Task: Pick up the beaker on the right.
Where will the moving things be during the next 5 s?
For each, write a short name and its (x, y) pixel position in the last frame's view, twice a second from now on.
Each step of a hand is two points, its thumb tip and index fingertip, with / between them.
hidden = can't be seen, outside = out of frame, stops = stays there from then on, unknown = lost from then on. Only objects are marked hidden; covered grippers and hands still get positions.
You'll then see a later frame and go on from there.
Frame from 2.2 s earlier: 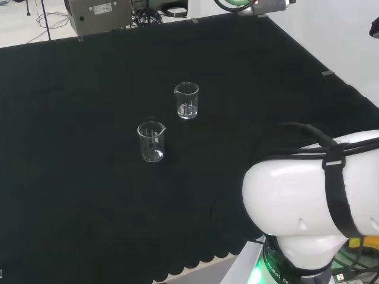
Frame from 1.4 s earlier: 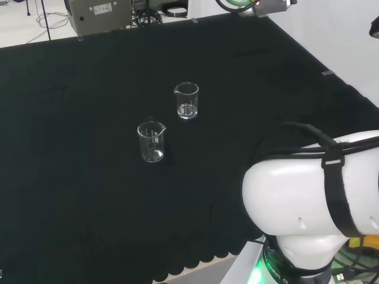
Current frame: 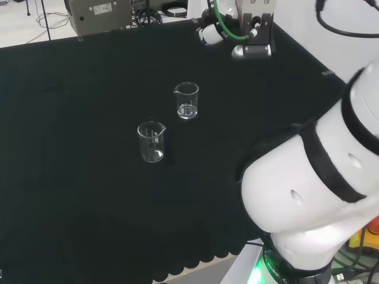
white and black robot hand: (198, 34)/(203, 17) (201, 51)/(205, 34) (192, 50)/(196, 30) (192, 69)/(195, 47) (187, 77)/(188, 55) (187, 86)/(185, 63) (187, 92)/(184, 68) (187, 98)/(183, 72) (182, 104)/(178, 77) (183, 105)/(180, 80) (184, 107)/(181, 83)

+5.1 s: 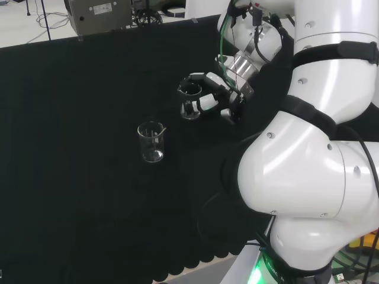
clear glass beaker: (190, 101) (191, 101) (191, 101) (191, 101) (191, 101) (191, 101) (191, 101) (190, 101) (188, 99) (187, 87) (188, 82)
white and black robot hand: (184, 107)/(181, 84) (187, 107)/(182, 83) (188, 107)/(183, 81) (188, 106)/(184, 82) (187, 105)/(182, 86) (186, 105)/(182, 86) (184, 106)/(182, 86) (181, 106)/(184, 87) (178, 104)/(183, 84) (176, 94)/(182, 71) (178, 90)/(179, 66)

